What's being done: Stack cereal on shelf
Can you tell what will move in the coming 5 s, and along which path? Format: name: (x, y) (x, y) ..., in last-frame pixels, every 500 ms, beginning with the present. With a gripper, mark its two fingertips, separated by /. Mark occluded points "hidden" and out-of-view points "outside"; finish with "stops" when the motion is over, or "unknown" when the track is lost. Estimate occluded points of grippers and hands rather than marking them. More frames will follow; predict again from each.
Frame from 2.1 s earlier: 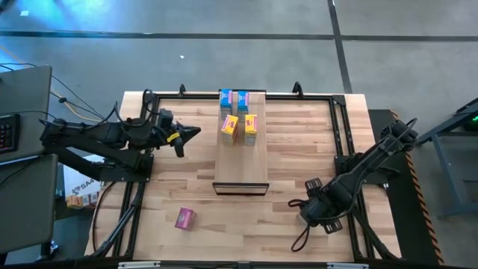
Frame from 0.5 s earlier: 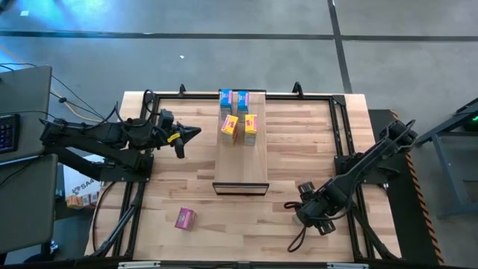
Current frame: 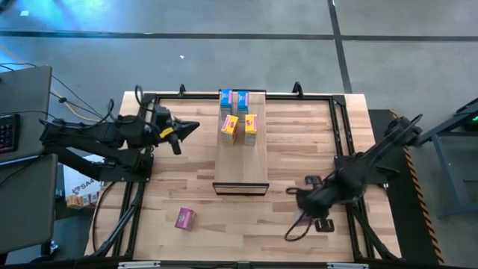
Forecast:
pink cereal box: (186, 219) (186, 219) (186, 219) (186, 219) (186, 219) (186, 219) (186, 219) (186, 218) (183, 213) (181, 209) (198, 166)
pink cereal box: (306, 211) (266, 176) (226, 185) (223, 210) (223, 220) stops
robot's left gripper: (200, 124)/(200, 124) (196, 116)/(196, 116) (200, 130)/(200, 130) (186, 145)/(186, 145) (180, 194)/(179, 200) (164, 194)/(168, 202) (168, 208)/(177, 215) (178, 212)/(190, 218) (177, 217)/(190, 222) (176, 210)/(179, 212) (189, 159)/(192, 161)
robot's right gripper: (308, 214)/(307, 211) (272, 173)/(275, 167) (247, 159)/(253, 149) (270, 157)/(277, 147) (271, 162)/(279, 152) (276, 172)/(284, 163) (305, 174)/(312, 168) (306, 174)/(312, 167) (306, 173)/(312, 165) stops

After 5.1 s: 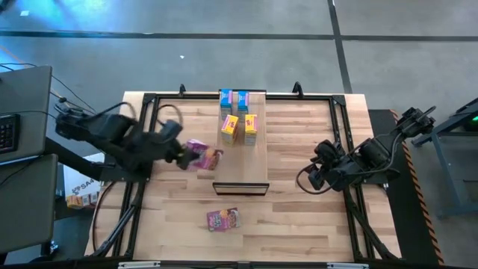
pink cereal box: (202, 155) (216, 162) (220, 161) (220, 162) (220, 165) (220, 167) (220, 167) (220, 167) (220, 166) (221, 163) (224, 160)
robot's left gripper: (195, 154)/(198, 156) (209, 161)/(213, 164) (212, 159)/(218, 163) (211, 159)/(220, 165) (217, 156)/(226, 163) (215, 142)/(223, 148) (200, 127)/(201, 129) (196, 188)/(196, 188) (212, 181)/(212, 181) (220, 175)/(220, 175) (231, 174)/(231, 174)
robot's right gripper: (304, 169)/(310, 162) (303, 166)/(309, 159) (303, 166)/(309, 158) (302, 166)/(309, 159) (302, 166)/(308, 159) (302, 166)/(308, 159) (299, 165)/(306, 158) (299, 161)/(305, 155) stops

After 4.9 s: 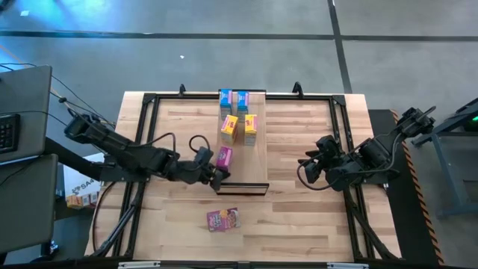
robot's left gripper: (230, 175)/(230, 175) (232, 179)/(232, 179) (204, 169)/(204, 169) (205, 210)/(205, 210) (206, 230)/(206, 230) (195, 236)/(195, 236) (198, 233)/(198, 233) (200, 230)/(200, 230) (200, 230)/(200, 230) (201, 228)/(201, 228) (203, 227)/(203, 227)
robot's right gripper: (298, 161)/(305, 154) (298, 161)/(305, 155) (293, 172)/(297, 164) (291, 197)/(292, 188) (258, 236)/(258, 236) (234, 223)/(234, 223) (234, 218)/(234, 218) (236, 220)/(236, 220) (233, 219)/(233, 219) (240, 218)/(240, 218) (246, 227)/(246, 227)

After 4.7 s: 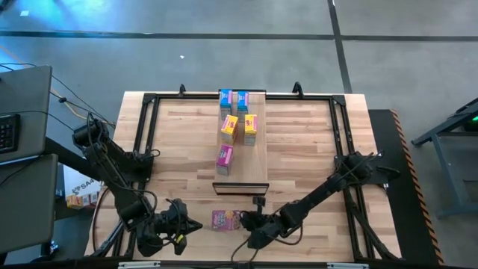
pink cereal box: (227, 220) (231, 226) (231, 228) (233, 232) (237, 231) (240, 229) stops
robot's left gripper: (202, 227)/(202, 227) (207, 235)/(207, 235) (215, 227)/(215, 227) (218, 233)/(218, 233) (226, 230)/(226, 230) (234, 225)/(234, 225) (237, 224)/(237, 224) (224, 221)/(224, 221) (210, 209)/(210, 209) (189, 210)/(189, 210) (170, 210)/(170, 210)
robot's right gripper: (242, 221)/(242, 221) (246, 228)/(246, 228) (245, 230)/(245, 230) (246, 231)/(246, 231) (248, 230)/(248, 230) (248, 230)/(248, 230) (254, 228)/(254, 228) (270, 230)/(270, 230) (280, 236)/(280, 236) (239, 232)/(239, 232) (217, 208)/(222, 202)

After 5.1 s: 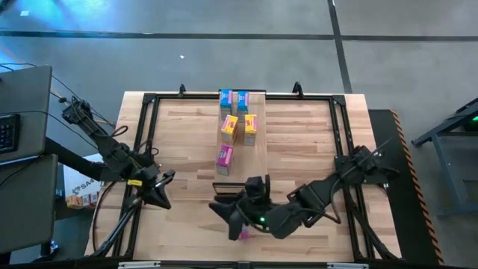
pink cereal box: (241, 229) (241, 229) (243, 229) (243, 228) (242, 228) (241, 228) (241, 229) (241, 229) (244, 228) (248, 227) (256, 229)
robot's left gripper: (169, 210)/(169, 210) (169, 209)/(169, 209) (170, 210)/(170, 210) (174, 205)/(174, 205) (182, 202)/(182, 202) (192, 227)/(192, 227) (227, 246)/(227, 246) (234, 237)/(234, 237) (239, 235)/(239, 235) (242, 227)/(242, 227) (249, 231)/(249, 231)
robot's right gripper: (211, 203)/(216, 197) (200, 220)/(203, 215) (219, 230)/(224, 226) (235, 239)/(242, 235) (251, 226)/(251, 225) (289, 227)/(289, 227) (310, 238)/(310, 238) (307, 237)/(307, 237) (304, 233)/(304, 233) (301, 231)/(301, 231) (299, 231)/(299, 231)

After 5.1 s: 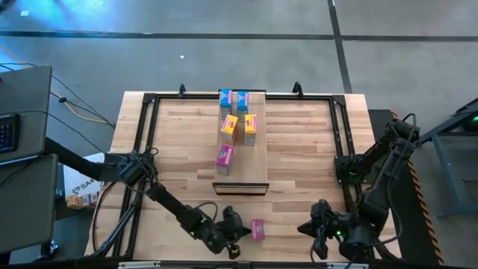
pink cereal box: (258, 229) (258, 229) (258, 229) (258, 229) (258, 229) hidden hidden hidden hidden (250, 182) (255, 167)
robot's left gripper: (250, 232)/(250, 232) (246, 229)/(246, 229) (231, 216)/(231, 216) (222, 207)/(222, 207) (222, 207)/(222, 207) (223, 207)/(223, 207) (223, 207)/(223, 207) (221, 207)/(221, 207) (201, 181)/(201, 181) (185, 174)/(185, 174) (189, 163)/(189, 163)
robot's right gripper: (298, 230)/(298, 230) (288, 240)/(288, 239) (271, 246)/(264, 232) (274, 243)/(280, 230) (257, 235)/(269, 229) (254, 230)/(267, 225) (253, 229)/(266, 225) (253, 228)/(265, 224) (261, 230)/(265, 228) (253, 201)/(257, 199) (261, 157)/(265, 155)

